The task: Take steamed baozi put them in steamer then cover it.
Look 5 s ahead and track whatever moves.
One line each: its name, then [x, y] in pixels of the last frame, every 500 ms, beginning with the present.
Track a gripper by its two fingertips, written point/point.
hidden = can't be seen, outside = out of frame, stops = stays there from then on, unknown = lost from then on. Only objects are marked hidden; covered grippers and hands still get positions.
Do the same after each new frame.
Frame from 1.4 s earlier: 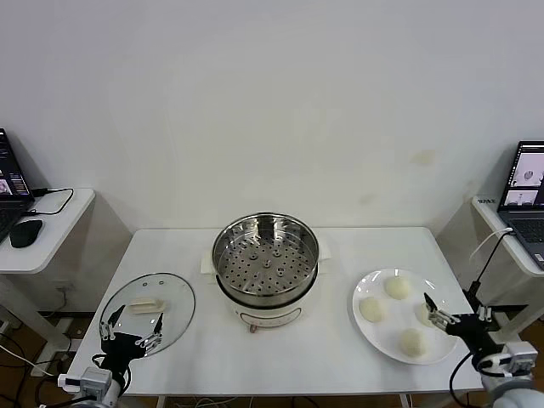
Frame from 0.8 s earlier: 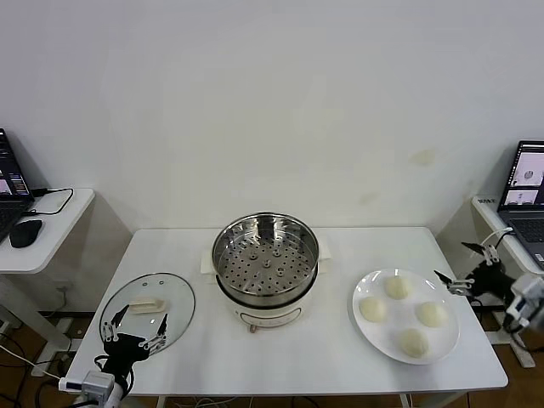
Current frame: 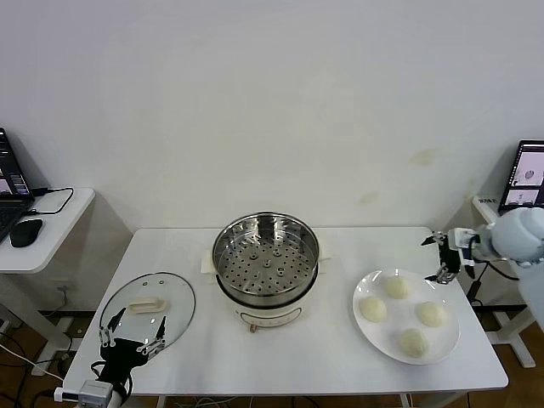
white baozi: [397, 287] [397, 287] [397, 287] [397, 287] [396, 285] [390, 267] [357, 226] [311, 202] [287, 204] [282, 216] [270, 225]
robot's left gripper: [126, 307]/[166, 315] [128, 309]/[168, 318] [130, 311]/[169, 320] [129, 311]/[168, 320] [130, 312]/[169, 320] [131, 313]/[170, 321] [132, 307]/[171, 315] [124, 306]/[165, 313] [123, 314]/[163, 320] [124, 319]/[164, 324] [123, 322]/[163, 328]
robot's right gripper: [423, 247]/[425, 279] [409, 264]/[414, 294] [401, 272]/[406, 300] [400, 273]/[404, 301] [400, 278]/[401, 296] [396, 263]/[397, 280] [354, 215]/[356, 232] [303, 187]/[309, 204] [283, 201]/[298, 214] [275, 214]/[293, 220] [261, 224]/[279, 228]

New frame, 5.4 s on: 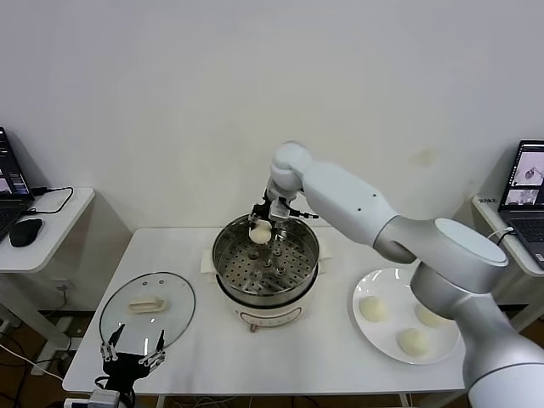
white baozi: [372, 309] [372, 309] [372, 309] [372, 309] [372, 309] [372, 309] [372, 309] [372, 309] [372, 309] [372, 309] [374, 288]
robot's left gripper: [125, 323]/[164, 329] [127, 324]/[165, 329] [130, 326]/[168, 331] [130, 324]/[169, 330] [136, 320]/[175, 328] [139, 322]/[178, 330] [135, 328]/[174, 336] [135, 331]/[173, 338] stops
robot's right gripper: [252, 230]/[270, 235] [253, 235]/[270, 239] [251, 229]/[279, 238] [264, 207]/[289, 227] [338, 211]/[349, 241] [382, 257]/[390, 289] [381, 283]/[388, 313] [374, 292]/[381, 322] [373, 293]/[379, 322] [372, 295]/[378, 323] [374, 298]/[377, 318]

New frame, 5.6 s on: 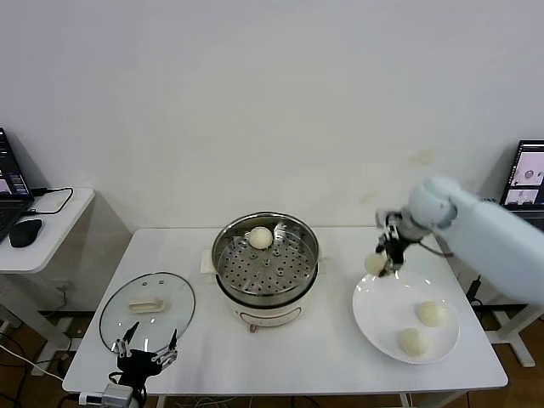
white baozi: [377, 264] [329, 254] [281, 244] [247, 246] [241, 257] stops
robot's left gripper: [140, 321]/[177, 328] [137, 313]/[176, 320] [132, 309]/[172, 315] [132, 306]/[173, 313] [135, 305]/[176, 311] [136, 304]/[176, 311] [137, 303]/[178, 310] [138, 306]/[177, 313] [139, 311]/[178, 319] [141, 315]/[179, 322] [143, 319]/[180, 326]
robot's right gripper: [376, 253]/[379, 273] [325, 208]/[328, 229] [271, 218]/[275, 238] [246, 239]/[250, 258] [241, 252]/[244, 271] [239, 249]/[242, 272] [249, 233]/[253, 262] [316, 227]/[322, 257] [384, 267]/[393, 300] [401, 303]/[412, 336] [407, 318]/[418, 351]

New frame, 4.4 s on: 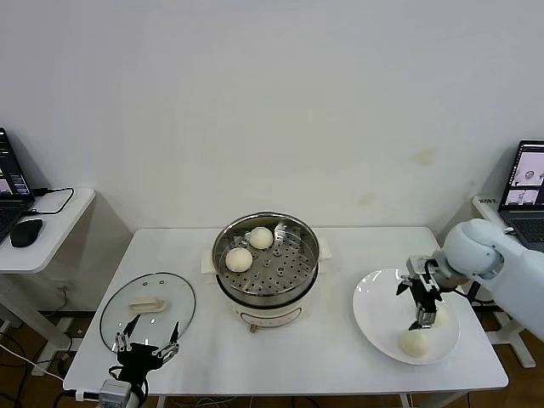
white baozi: [413, 343] [413, 343] [413, 343] [413, 343] [413, 343] [414, 329] [379, 263] [324, 238] [279, 224] [269, 250] [262, 268]
robot's right gripper: [400, 298]/[410, 331] [405, 316]/[417, 349] [411, 324]/[423, 356] [413, 327]/[424, 359] [413, 332]/[422, 358] [413, 321]/[419, 344] [381, 257]/[385, 278] [306, 204]/[319, 224] [269, 218]/[291, 229] [260, 248]/[284, 253] [251, 268]/[276, 270]

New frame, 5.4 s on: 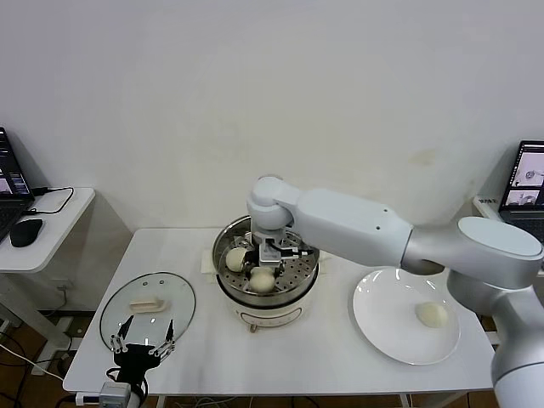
white baozi: [432, 314] [432, 314] [432, 314] [432, 314] [432, 314] [432, 314] [432, 314] [432, 314] [432, 312] [417, 288] [376, 245]
robot's left gripper: [133, 315]/[173, 318] [134, 313]/[173, 317] [142, 309]/[181, 315] [151, 311]/[189, 318] [151, 316]/[190, 324] [151, 321]/[189, 329] [152, 323]/[189, 330] [153, 325]/[190, 332] [154, 325]/[191, 332] [158, 322]/[195, 329] [156, 314]/[194, 321]
robot's right gripper: [251, 281]/[275, 281] [244, 274]/[277, 278] [287, 225]/[313, 250] [384, 233]/[397, 264] [423, 272]/[432, 303] [431, 294]/[441, 324] [432, 300]/[442, 330] [429, 300]/[438, 329] [430, 304]/[437, 327] [425, 286]/[430, 306] [377, 233]/[381, 254]

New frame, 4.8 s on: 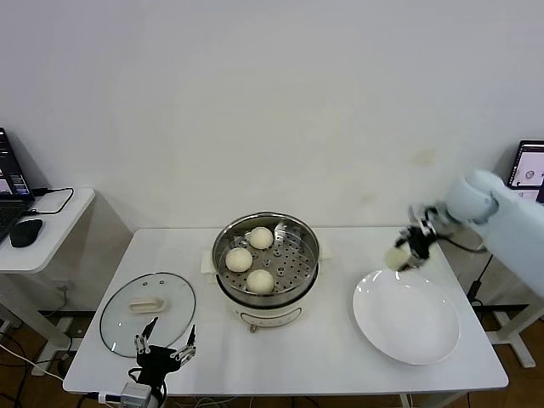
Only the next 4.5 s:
white baozi: [397, 258] [344, 225] [307, 231] [291, 241] [289, 246] [290, 251] [291, 255] stops
robot's left gripper: [158, 317]/[195, 324] [152, 307]/[191, 313] [144, 303]/[183, 308] [143, 300]/[182, 305] [144, 301]/[184, 306] [142, 301]/[182, 307] [138, 298]/[178, 303] [135, 294]/[176, 299] [125, 285]/[166, 292] [128, 281]/[152, 299]
robot's right gripper: [398, 253]/[402, 274] [346, 219]/[350, 239] [306, 223]/[311, 243] [289, 232]/[293, 251] [290, 245]/[294, 264] [291, 232]/[295, 259] [309, 189]/[304, 220] [365, 162]/[337, 185] [429, 244]/[395, 247] [457, 274]/[421, 270]

